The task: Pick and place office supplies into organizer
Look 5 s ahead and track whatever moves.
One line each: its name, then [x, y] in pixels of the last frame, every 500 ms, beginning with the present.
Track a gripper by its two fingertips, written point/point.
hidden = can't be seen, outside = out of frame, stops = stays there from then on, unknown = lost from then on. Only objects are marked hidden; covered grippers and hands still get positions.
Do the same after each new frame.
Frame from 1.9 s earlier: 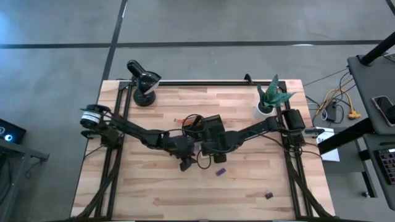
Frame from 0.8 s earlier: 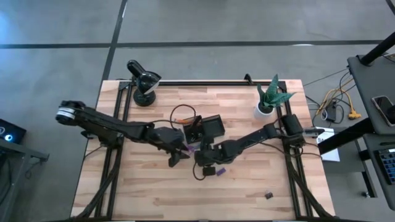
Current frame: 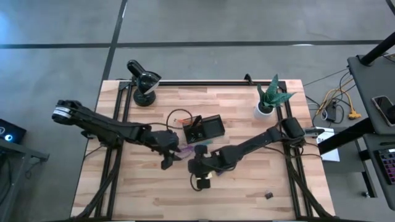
robot's left gripper: [181, 152]/[182, 159] [188, 164]/[189, 169] [192, 167]/[194, 171] [194, 163]/[197, 168] [194, 165]/[197, 170] [195, 166]/[198, 171] [197, 171]/[200, 176] [197, 172]/[199, 177] [198, 172]/[201, 177] [199, 175]/[202, 179] [194, 169]/[194, 169]
robot's right gripper: [192, 172]/[191, 167] [212, 170]/[212, 166] [211, 174]/[211, 170] [211, 174]/[211, 170] [210, 174]/[210, 170] [208, 175]/[208, 171] [208, 176]/[208, 172] [213, 179]/[213, 175] [212, 179]/[212, 176] [210, 179]/[210, 176] [209, 165]/[209, 162]

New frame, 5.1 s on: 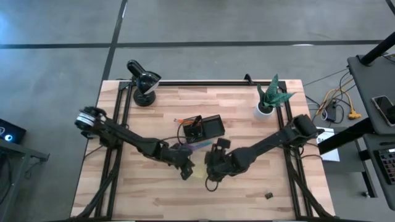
yellow sticky note pad: [199, 171] [202, 143] [209, 125] [215, 118] [214, 123] [214, 127] [213, 129] [213, 129] [212, 128] stops
robot's left gripper: [195, 165]/[195, 166] [198, 138]/[198, 138] [206, 117]/[206, 117] [216, 111]/[216, 111] [214, 119]/[214, 119] [216, 119]/[216, 120] [213, 114]/[212, 120] [182, 135]/[183, 141] [178, 132]/[181, 137] [187, 120]/[190, 124] [179, 125]/[182, 130]
robot's right gripper: [210, 159]/[211, 156] [223, 147]/[224, 145] [232, 155]/[234, 153] [233, 158]/[235, 156] [233, 158]/[235, 157] [233, 158]/[235, 157] [234, 158]/[236, 156] [221, 155]/[222, 153] [210, 141]/[211, 139] stops

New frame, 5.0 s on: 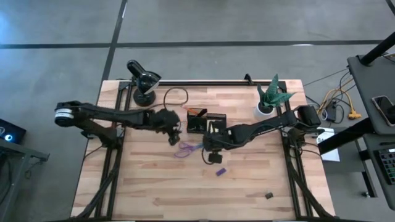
purple-handled scissors: [191, 149] [191, 149] hidden hidden [190, 149] hidden hidden [185, 98] [196, 91] [196, 98] [196, 107]
robot's left gripper: [179, 125]/[182, 130] [174, 142]/[177, 147] [170, 145]/[173, 150] [169, 146]/[171, 150] [167, 143]/[169, 147] [167, 141]/[169, 146] [167, 138]/[168, 142] [166, 133]/[167, 138] stops
robot's right gripper: [209, 143]/[209, 141] [195, 150]/[195, 144] [184, 154]/[184, 146] [182, 153]/[182, 146] [185, 153]/[185, 148] [186, 152]/[185, 150] [181, 135]/[181, 133] [181, 93]/[182, 92] [195, 85]/[197, 84] [193, 92]/[195, 91] [194, 103]/[196, 102]

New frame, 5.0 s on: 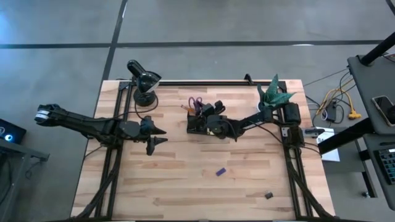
robot's left gripper: [166, 133]/[167, 139] [166, 132]/[167, 138] [166, 133]/[167, 138] [167, 136]/[169, 139] [178, 144]/[178, 147] [179, 147]/[179, 150] [179, 147]/[179, 150] [179, 147]/[179, 150] [177, 146]/[177, 150] stops
robot's right gripper: [194, 103]/[196, 102] [188, 109]/[194, 105] [205, 123]/[211, 117] [227, 169]/[227, 161] [224, 175]/[221, 167] [222, 175]/[218, 167] [223, 176]/[219, 169] [220, 171]/[219, 169] [206, 149]/[206, 148] [202, 127]/[202, 126] [198, 128]/[199, 126]

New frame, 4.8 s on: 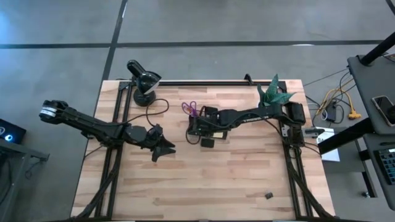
robot's right gripper: [203, 128]/[203, 127] [197, 130]/[197, 129] [195, 129]/[196, 125] [202, 136]/[203, 130] [244, 170]/[243, 163] [276, 193]/[272, 186] [271, 199]/[268, 191] [270, 199]/[268, 192] [272, 198]/[270, 194] [270, 199]/[270, 197] [255, 193]/[255, 192]

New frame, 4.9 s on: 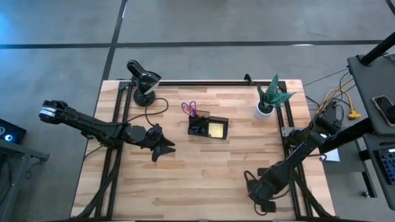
robot's left gripper: [175, 145]/[175, 150] [175, 144]/[175, 149] [175, 144]/[175, 149] [175, 144]/[175, 149] [175, 144]/[175, 149] [175, 144]/[175, 149] [175, 144]/[175, 149] [173, 136]/[173, 140] [164, 132]/[162, 136] [146, 157]/[137, 160] [129, 159]/[119, 162]
robot's right gripper: [264, 196]/[264, 196] [215, 151]/[215, 151] [198, 131]/[198, 131] [203, 130]/[203, 130] [202, 126]/[202, 126] [204, 131]/[204, 131] [206, 136]/[209, 131] [205, 149]/[206, 143] [208, 135]/[210, 130] [203, 127]/[206, 123] [196, 147]/[198, 143]

